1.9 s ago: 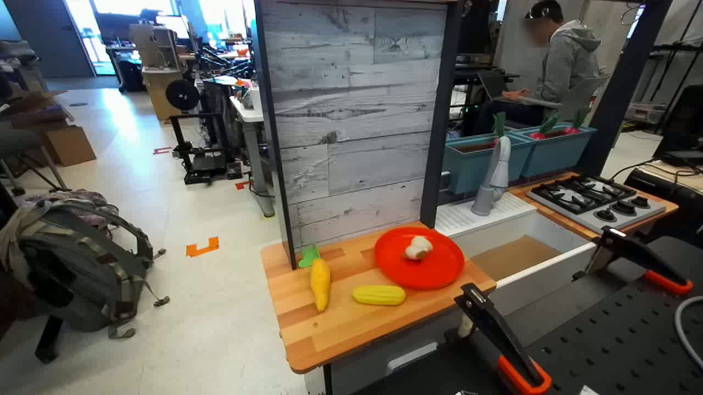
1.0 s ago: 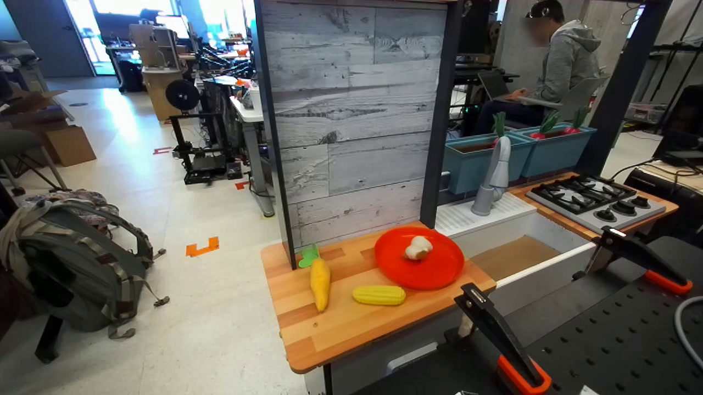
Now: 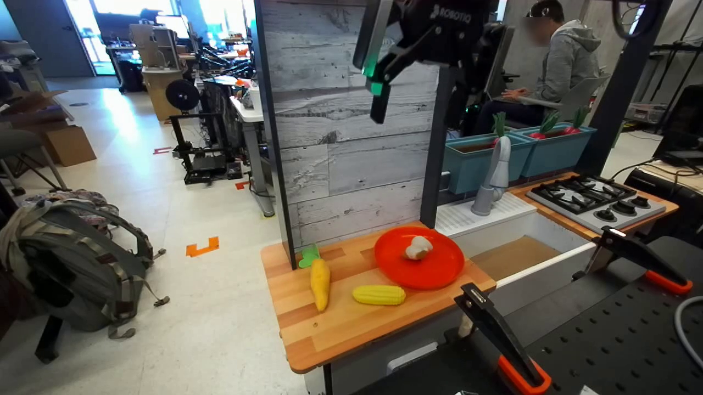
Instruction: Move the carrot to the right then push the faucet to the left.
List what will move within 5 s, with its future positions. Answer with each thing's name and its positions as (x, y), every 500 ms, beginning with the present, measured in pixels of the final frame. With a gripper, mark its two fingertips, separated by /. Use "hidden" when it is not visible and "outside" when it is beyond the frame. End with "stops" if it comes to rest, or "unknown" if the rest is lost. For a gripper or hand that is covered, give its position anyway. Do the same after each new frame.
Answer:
orange toy carrot: (317, 279) (317, 279) (317, 279) (317, 279) (317, 279) (317, 279) (320, 273) (324, 262) (327, 251) (351, 246) (368, 247)
gripper: (449, 125)/(381, 121) (392, 192)/(331, 190) (366, 241)/(310, 239) (353, 268)/(301, 267) (343, 279)/(293, 279) (331, 277)/(302, 276) (322, 278)/(316, 278) (320, 273)/(316, 272) (332, 253)/(327, 252) (358, 248)/(354, 246) (372, 249)/(368, 248)

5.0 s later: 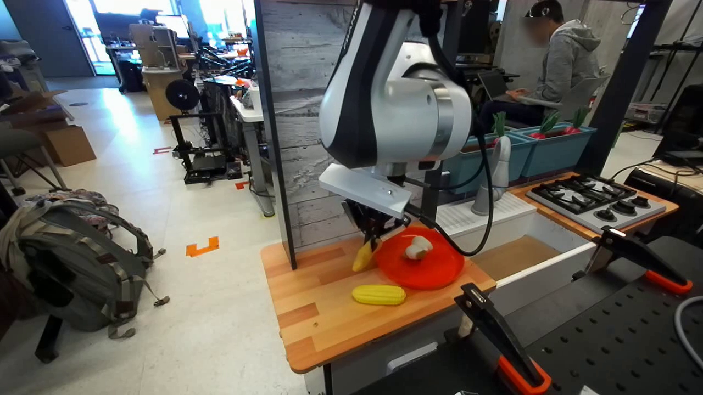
orange toy carrot: (368, 247) (360, 258) (359, 267) stops
gripper: (372, 249)/(368, 248) (365, 260)/(360, 258) (376, 266)/(347, 256) (392, 260)/(349, 249) (445, 238)/(397, 232) (507, 206)/(457, 206) (532, 178)/(484, 179) (542, 166)/(495, 166) (541, 168)/(496, 166) (522, 173)/(483, 169) (511, 174)/(496, 172)

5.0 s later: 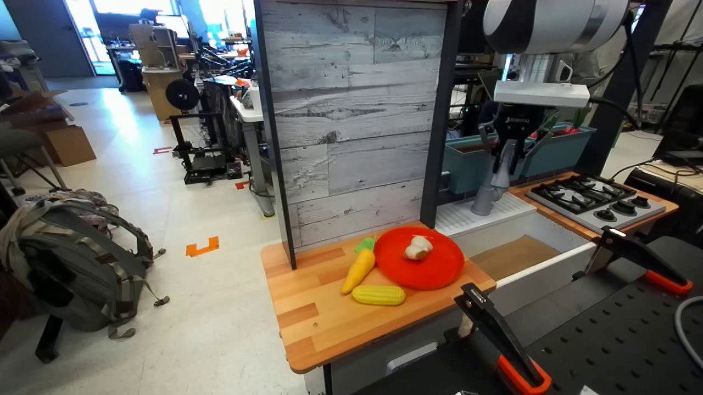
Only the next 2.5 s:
gripper: (511, 174)/(496, 172) (505, 173)/(491, 171) (489, 170)/(476, 168) (468, 164)/(456, 160) (470, 164)/(452, 157) (495, 165)/(455, 153)

